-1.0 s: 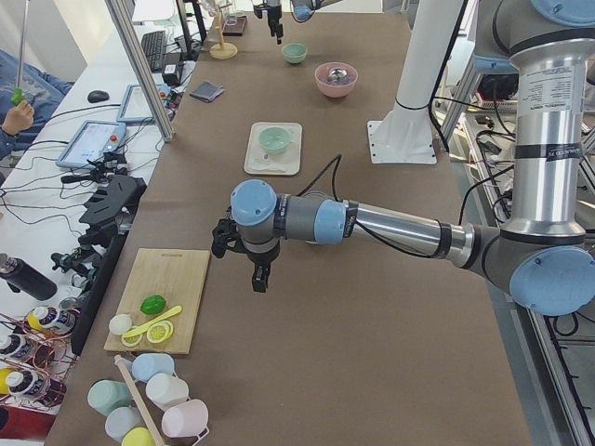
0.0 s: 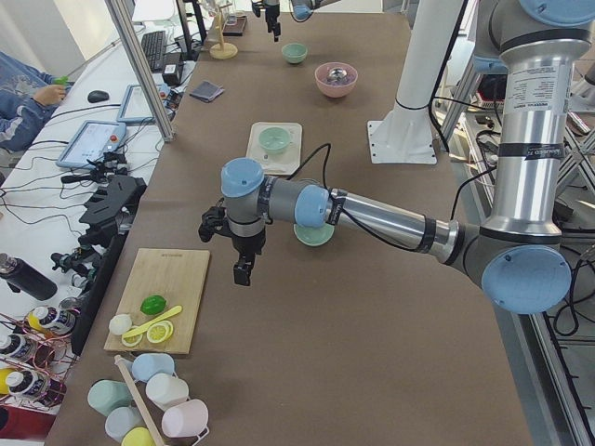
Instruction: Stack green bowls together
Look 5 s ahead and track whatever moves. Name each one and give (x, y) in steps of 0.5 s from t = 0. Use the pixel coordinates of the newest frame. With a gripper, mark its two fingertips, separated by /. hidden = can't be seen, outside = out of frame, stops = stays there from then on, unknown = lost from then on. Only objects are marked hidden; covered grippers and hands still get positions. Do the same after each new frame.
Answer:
green bowl: (295, 53) (295, 53) (295, 53) (295, 53) (288, 61) (280, 69) (272, 78) (272, 94) (273, 112) (269, 122) (266, 129)
green bowl: (314, 229) (314, 229) (314, 229) (314, 229) (314, 229) (314, 229) (314, 229) (313, 228) (312, 228) (312, 225) (309, 216)
left gripper: (241, 285)/(244, 282) (239, 276)/(242, 272) (239, 269)/(241, 265) (238, 262)/(241, 258) (255, 253)/(257, 249) (272, 244)/(274, 240) (290, 235)/(291, 231) (301, 238)/(302, 234) (311, 243)/(312, 239) (312, 241)/(312, 238) (309, 233)/(309, 230)
right gripper: (276, 42)/(277, 40) (277, 41)/(278, 39) (283, 45)/(284, 42) (291, 49)/(291, 46) (285, 57)/(285, 54) (279, 64)/(279, 62) (273, 72)/(273, 70) (274, 88)/(274, 85) (276, 105)/(276, 102) (273, 116)/(273, 113) (271, 122)/(271, 119)

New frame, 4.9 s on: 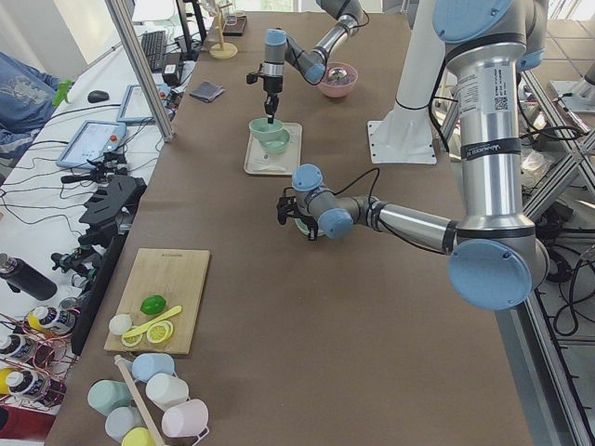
green bowl: (266, 129) hidden hidden hidden hidden hidden (275, 138) stops
green bowl: (312, 222) (300, 197) (287, 171) (280, 154) (278, 146) (276, 138) stops
left gripper: (312, 240)/(312, 236) (300, 213)/(300, 209) (287, 186)/(287, 182) (279, 167)/(279, 163) (274, 157)/(274, 153) (269, 147)/(270, 143) (264, 142)/(265, 139) (253, 161)/(254, 157) (235, 215)/(237, 212) (237, 272)/(240, 269) (244, 304)/(246, 300)
right gripper: (271, 124)/(271, 121) (271, 115)/(271, 112) (271, 107)/(271, 103) (270, 95)/(271, 91) (268, 79)/(270, 76) (266, 63)/(268, 60) (265, 53)/(267, 50) (265, 47)/(267, 44) (268, 34)/(270, 32) (272, 26)/(273, 24) (274, 24)/(275, 22)

